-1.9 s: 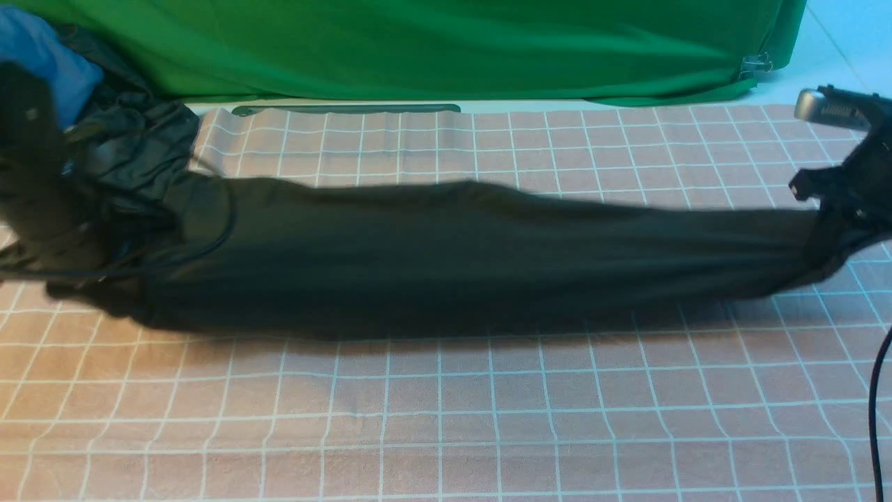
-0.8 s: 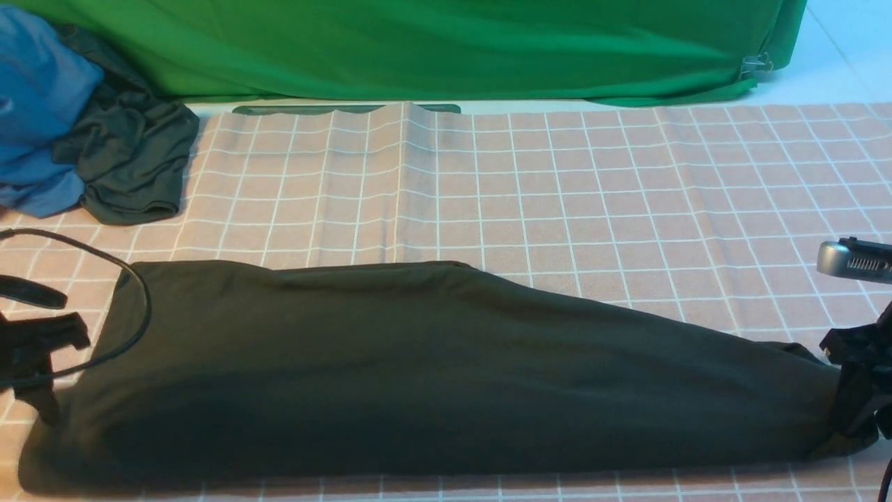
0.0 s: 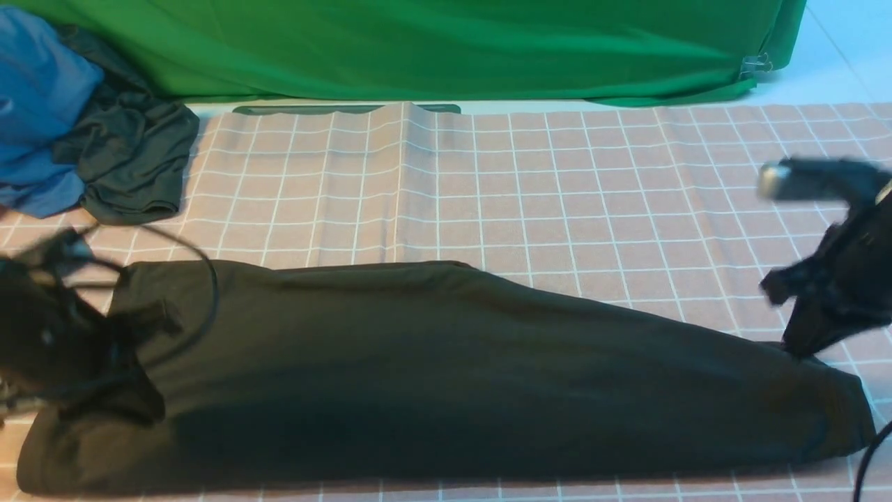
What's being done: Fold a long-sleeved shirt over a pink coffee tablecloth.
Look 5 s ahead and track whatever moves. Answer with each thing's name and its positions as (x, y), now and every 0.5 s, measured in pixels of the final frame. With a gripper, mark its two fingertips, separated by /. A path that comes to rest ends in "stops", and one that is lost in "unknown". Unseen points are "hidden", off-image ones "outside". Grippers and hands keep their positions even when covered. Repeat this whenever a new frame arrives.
dark long-sleeved shirt: (396, 379) (396, 379) (396, 379) (396, 379) (396, 379) (396, 379) (396, 379) (396, 379) (446, 375) (460, 367) (390, 351)
robot's left gripper: (151, 408)/(153, 408) (88, 482)/(90, 481) (80, 375)/(82, 374) (72, 449)/(74, 448) (47, 496)/(49, 495) (91, 423)/(93, 422) (82, 405)/(84, 404) (82, 411)/(84, 410) (83, 411)/(85, 410) (91, 408)/(93, 408) (95, 402)/(97, 401)
robot's right gripper: (793, 349)/(797, 348) (832, 429)/(837, 428) (820, 355)/(828, 354) (762, 373)/(769, 372) (775, 348)/(784, 347) (793, 366)/(870, 357) (775, 366)/(845, 359) (774, 401)/(824, 396) (861, 375)/(875, 375) (799, 259)/(813, 260) (535, 162)/(548, 164)

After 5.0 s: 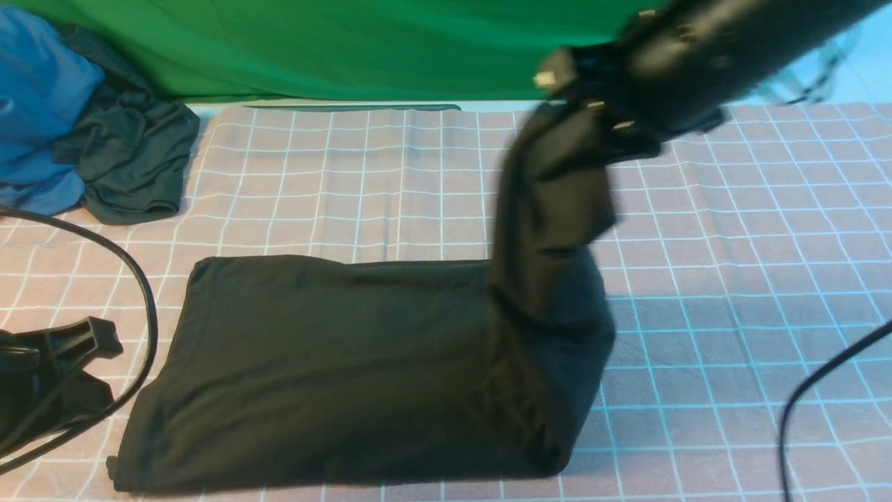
dark long-sleeved shirt: (390, 351) (348, 364) (342, 369) (336, 374) stops
robot's left gripper: (95, 402)/(97, 401) (97, 391)/(98, 390) (95, 382)/(97, 381) (98, 383)/(100, 382) (176, 361)/(177, 360) (90, 380)/(92, 379) (184, 357)/(191, 353) (177, 305)/(186, 299) (138, 302)/(173, 291) (151, 317)/(205, 304) (196, 331)/(199, 330)
robot's right gripper: (535, 162)/(548, 164) (314, 219)/(328, 223) (231, 284)/(246, 286) (199, 296)/(247, 295) (453, 158)/(457, 156) (507, 199)/(510, 197) (499, 204)/(502, 202) (494, 202)/(497, 200) (491, 196)/(494, 195) (486, 188)/(490, 186) (485, 186)/(488, 184)

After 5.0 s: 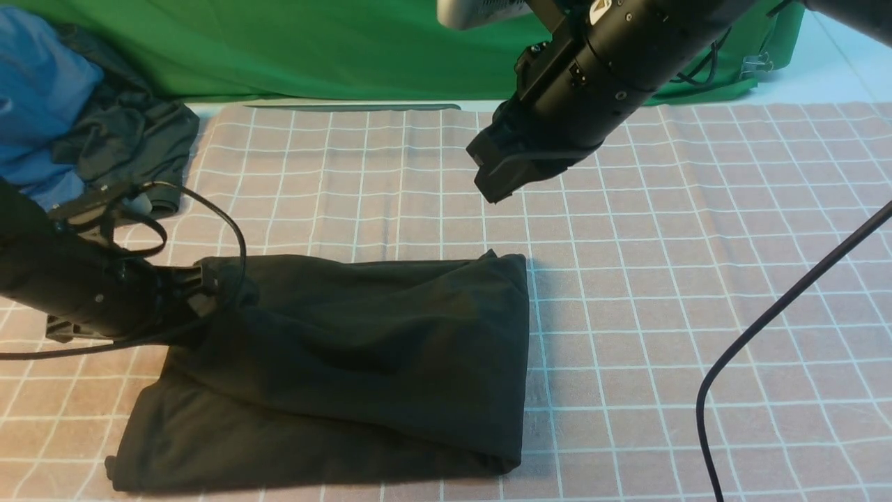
dark long-sleeved shirt: (336, 374) (336, 374) (336, 374) (336, 374) (330, 375) (323, 376) (316, 378) stops
robot's left gripper: (196, 331)/(199, 330) (159, 273)/(161, 272) (170, 295)/(216, 288) (201, 324)/(238, 326) (166, 328)/(173, 327) (106, 382)/(115, 380) (97, 299)/(144, 282) (247, 362)/(248, 362) (170, 430)/(172, 430) (114, 372)/(119, 370) (119, 408)/(175, 387)

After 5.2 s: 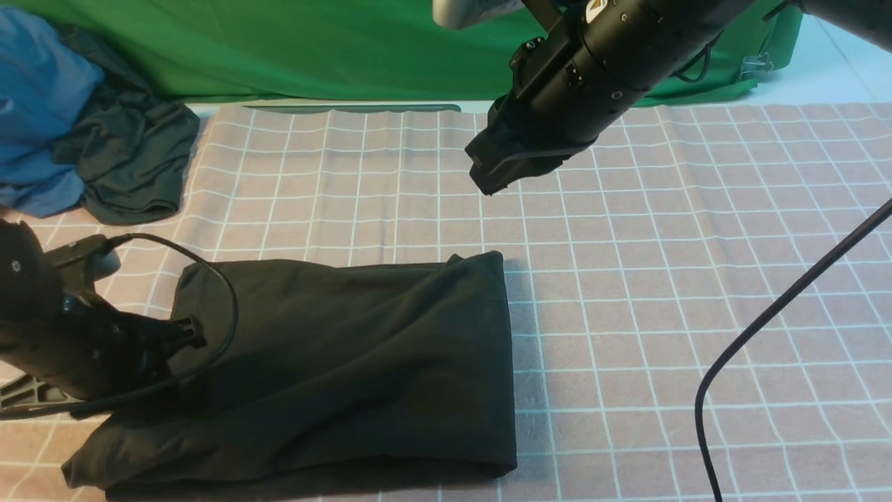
robot's left gripper: (142, 400)/(171, 390) (149, 355)/(155, 354) (131, 363)/(171, 351) (149, 354)/(153, 354) (143, 297)/(146, 297) (129, 301)/(140, 300) (171, 288)/(188, 282) (244, 388)/(245, 388) (195, 417)/(196, 417) (191, 397)/(193, 396) (99, 441)/(101, 440)
robot's right gripper: (479, 178)/(484, 175) (479, 179)/(485, 175) (477, 174)/(483, 171) (477, 174)/(483, 171) (478, 177)/(484, 173) (483, 189)/(489, 186) (476, 266)/(481, 262) (414, 381)/(417, 379) (460, 432)/(464, 430) (415, 403)/(419, 401) (447, 442)/(450, 439)

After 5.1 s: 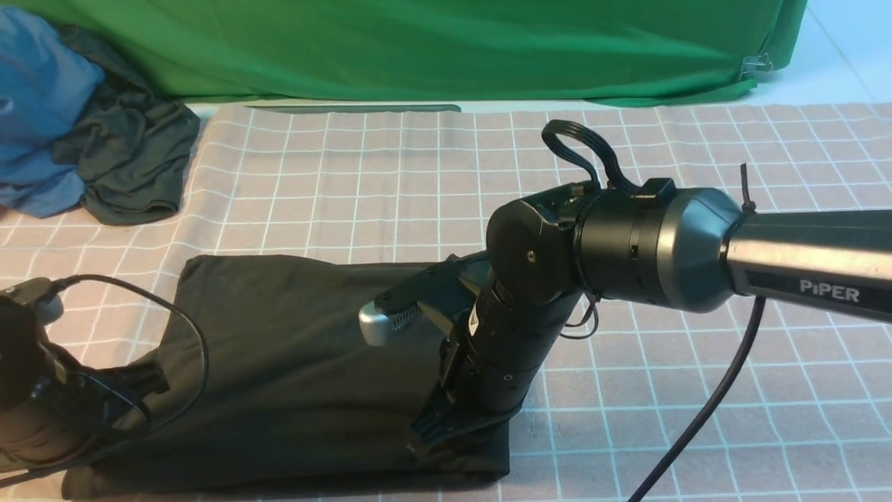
robot's left gripper: (94, 447)/(95, 446) (184, 363)/(186, 362) (170, 368)/(172, 367) (306, 230)/(310, 228) (354, 274)/(399, 273) (358, 297)/(391, 301) (371, 312)/(380, 313) (362, 272)/(364, 273) (343, 257)/(348, 258) (300, 334)/(303, 333) (225, 342)/(228, 341)
robot's right gripper: (451, 443)/(454, 441) (426, 439)/(429, 437) (495, 452)/(498, 449) (518, 263)/(522, 261) (520, 272)/(523, 271) (515, 265)/(518, 264) (513, 262)/(516, 261) (511, 259)/(514, 258) (506, 260)/(509, 258) (510, 269)/(513, 268) (515, 279)/(518, 278)

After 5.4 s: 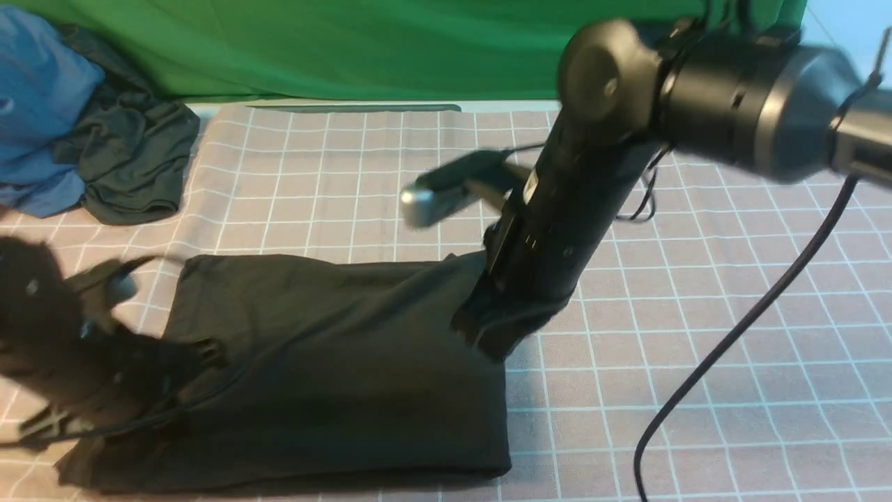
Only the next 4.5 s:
dark long-sleeved shirt: (312, 376) (303, 380) (301, 381) (304, 378) (307, 375) (358, 350) (438, 312) (447, 308) stops
robot's left gripper: (175, 427)/(178, 426) (122, 420)/(125, 418) (63, 379)/(67, 376) (57, 382)/(61, 379) (57, 379)/(60, 377) (57, 379)/(60, 377) (60, 378)/(64, 376) (87, 375)/(91, 373) (53, 351)/(57, 349) outside
robot's right gripper: (488, 350)/(491, 347) (480, 393)/(483, 391) (475, 270)/(503, 261) (465, 304)/(514, 292) (465, 301)/(477, 298) (525, 268)/(529, 267) (601, 219)/(605, 218) (635, 139)/(657, 134) outside outside

